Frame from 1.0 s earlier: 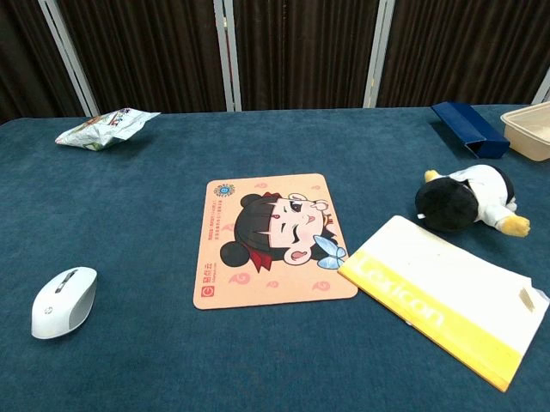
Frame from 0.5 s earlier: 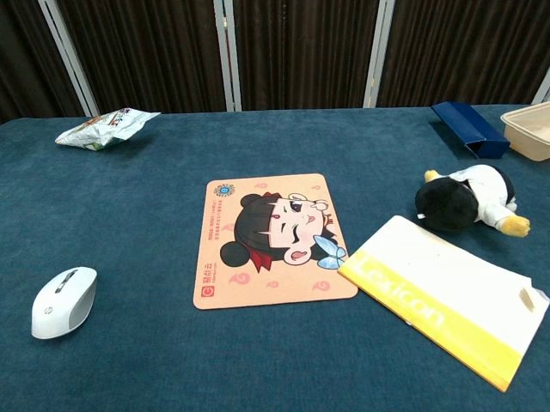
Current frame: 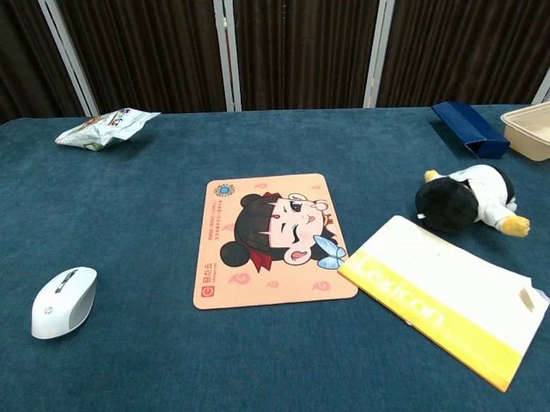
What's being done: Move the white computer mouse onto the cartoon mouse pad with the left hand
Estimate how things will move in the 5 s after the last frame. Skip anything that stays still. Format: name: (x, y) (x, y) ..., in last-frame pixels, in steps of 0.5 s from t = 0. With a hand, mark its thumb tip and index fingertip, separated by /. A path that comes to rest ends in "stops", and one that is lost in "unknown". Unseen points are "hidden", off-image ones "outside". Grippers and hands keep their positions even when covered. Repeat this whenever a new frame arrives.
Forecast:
white computer mouse: (64, 303) (64, 303) (64, 303) (64, 303) (64, 303) (64, 303) (61, 304) (55, 304) (86, 264) (165, 214) (230, 207)
left robot hand: outside outside outside (5, 263)/(95, 222) (19, 294)/(119, 258) (23, 307)/(119, 273) (23, 317)/(99, 292) (18, 317)/(91, 295) (50, 279)/(119, 258) (135, 227)/(192, 210) (206, 218)/(254, 205)

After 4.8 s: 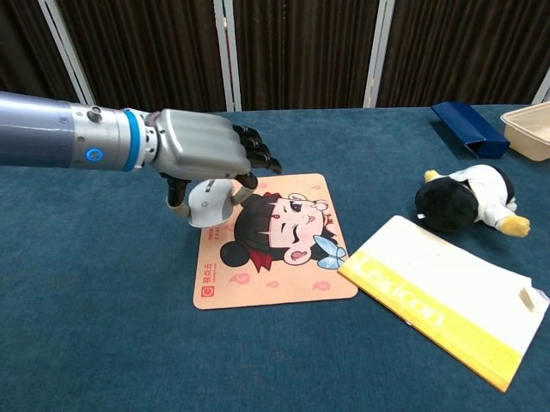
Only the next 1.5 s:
white computer mouse: (211, 202) (259, 215) (278, 222) (278, 223)
left robot hand: (187, 214)/(235, 200) (236, 225)/(281, 213) (258, 230)/(331, 205) (233, 201)/(328, 153)

